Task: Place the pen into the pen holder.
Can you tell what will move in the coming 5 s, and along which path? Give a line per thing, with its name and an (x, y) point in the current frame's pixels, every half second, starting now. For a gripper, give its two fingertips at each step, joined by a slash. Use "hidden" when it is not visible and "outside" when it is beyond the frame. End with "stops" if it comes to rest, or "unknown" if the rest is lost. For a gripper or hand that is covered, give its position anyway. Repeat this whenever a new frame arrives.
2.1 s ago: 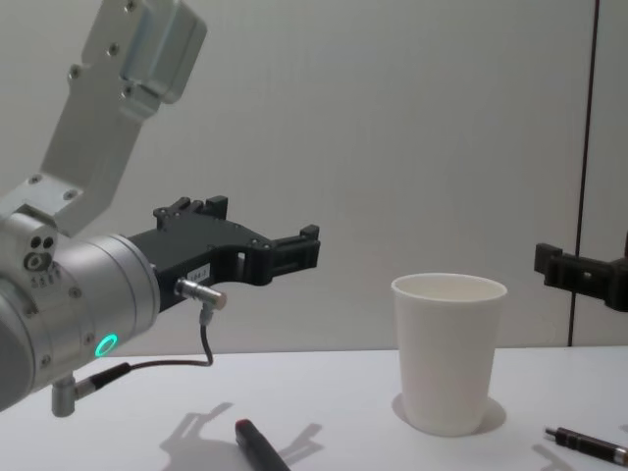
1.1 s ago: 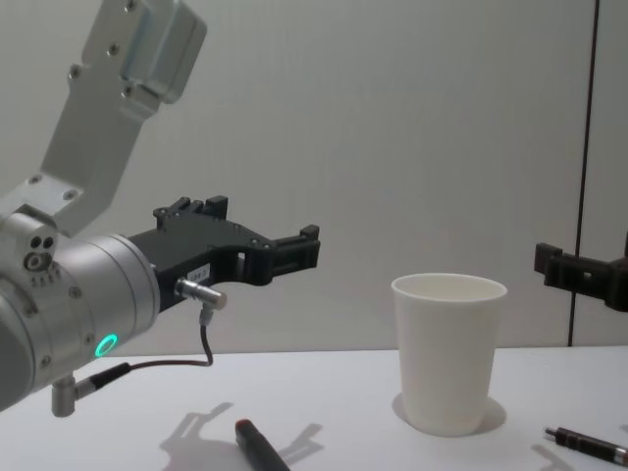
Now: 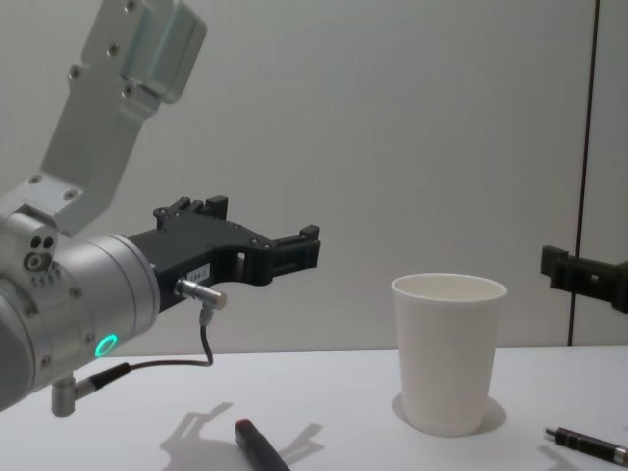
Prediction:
right gripper: (552, 259)/(626, 245) (584, 272)/(626, 260) (621, 301)/(626, 290) outside outside outside (618, 464)/(626, 455) (601, 467)/(626, 457) (593, 467)/(626, 457) (596, 468)/(626, 457) (601, 466)/(626, 457)

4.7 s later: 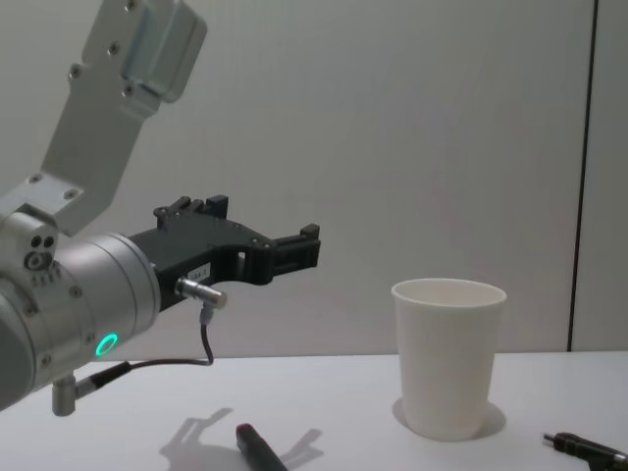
thin black click pen: (607, 456) (609, 456) (608, 460) (609, 462) (612, 461) (610, 416) (604, 341) (599, 267) (572, 150) (529, 105) (490, 125)
right gripper: (599, 467)/(626, 457) (603, 466)/(626, 456) (610, 468)/(626, 455) (612, 466)/(626, 454) (613, 465)/(626, 454) (609, 420)/(625, 409) (602, 346)/(620, 334) (596, 273)/(614, 259) (568, 156)/(590, 141) (525, 112)/(546, 95) (484, 130)/(505, 114)

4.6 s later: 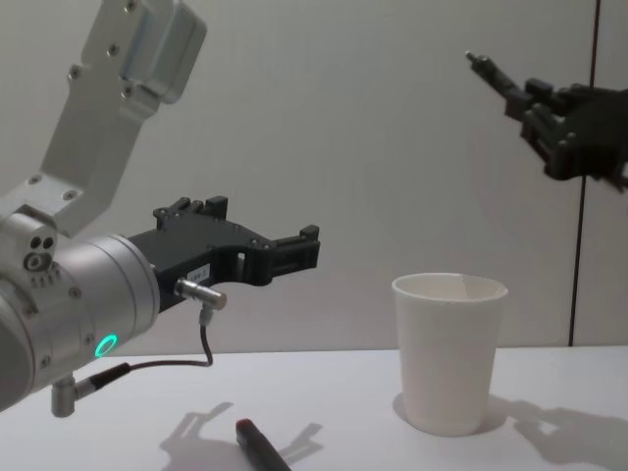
thin black click pen: (520, 99) (483, 131) (446, 164) (424, 187) (425, 251) (429, 296) (432, 307) (434, 319) (435, 325) stops
right gripper: (515, 107)/(537, 89) (476, 136)/(497, 120) (437, 164)/(457, 150) (414, 187)/(434, 173) (400, 198)/(425, 182) (398, 199)/(437, 179) (407, 196)/(460, 171) (415, 193)/(483, 164) (435, 198)/(511, 169) (476, 216)/(558, 192) (522, 241)/(609, 223)

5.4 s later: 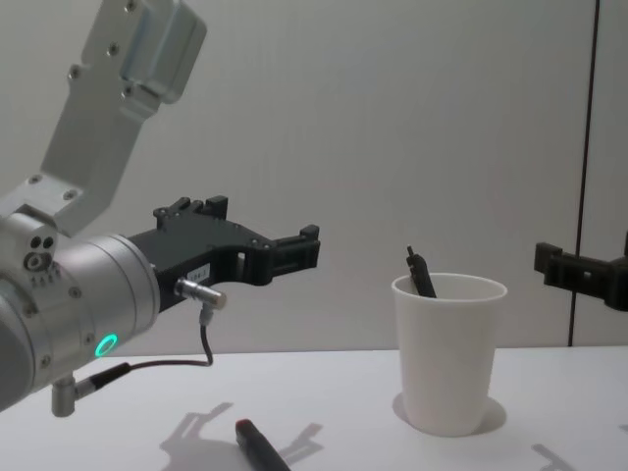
left gripper: (219, 206)/(310, 236) (221, 210)/(313, 239) (224, 213)/(316, 242) (228, 245)/(323, 274) (240, 285)/(339, 315) (248, 332)/(350, 361) (251, 376)/(357, 404) (246, 402)/(352, 430) (241, 429)/(347, 456) (236, 439)/(342, 465) (232, 448)/(337, 469)

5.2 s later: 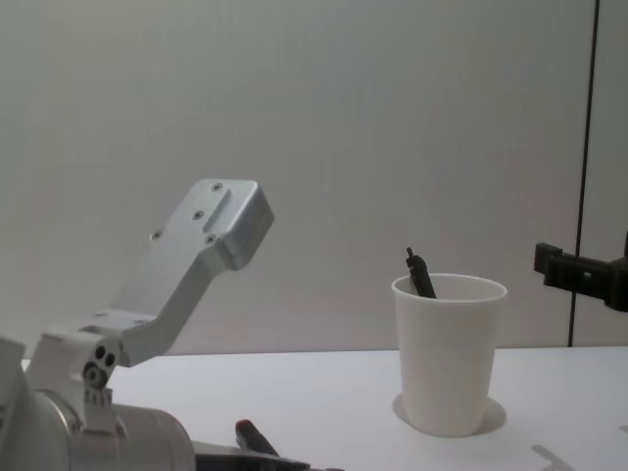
black marker with red ends: (271, 463) (271, 463) (269, 465) (266, 465) (263, 465) (259, 466) (261, 466) (265, 467) (267, 468) (257, 461) (239, 410)
left gripper: (232, 452)/(335, 469) (235, 455)/(329, 469) (240, 458)/(316, 469) (242, 460)/(309, 469) (243, 462)/(302, 469) (245, 464)/(292, 469) (250, 466)/(285, 469) (253, 467)/(279, 469) (255, 468)/(278, 469) (250, 452)/(275, 457) (238, 387)/(267, 398)

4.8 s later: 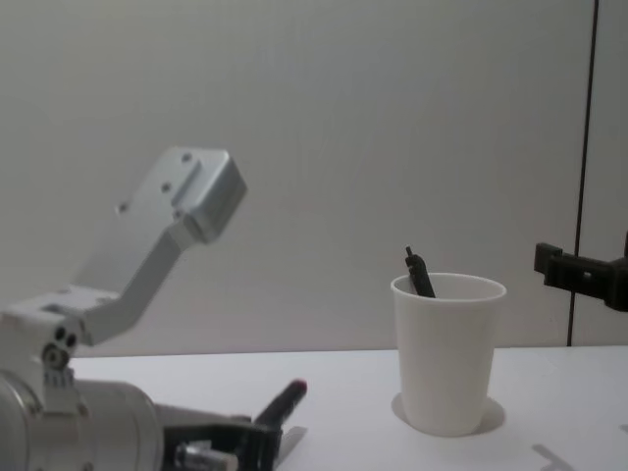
black marker with red ends: (241, 450) (237, 349) (282, 272) (370, 244) (450, 218) (482, 206) (494, 202) stops
left gripper: (241, 427)/(271, 436) (234, 328)/(261, 341) (276, 247)/(304, 262) (362, 221)/(391, 237) (440, 196)/(470, 213) (471, 184)/(504, 199) (483, 179)/(515, 194) stops
right gripper: (546, 256)/(626, 242) (546, 256)/(626, 242) (546, 256)/(626, 242) (546, 256)/(626, 242) (546, 256)/(626, 242) (546, 256)/(626, 242) (546, 253)/(626, 239) (571, 236)/(626, 224) (610, 214)/(626, 205) (615, 177)/(626, 179) (621, 140)/(626, 153)

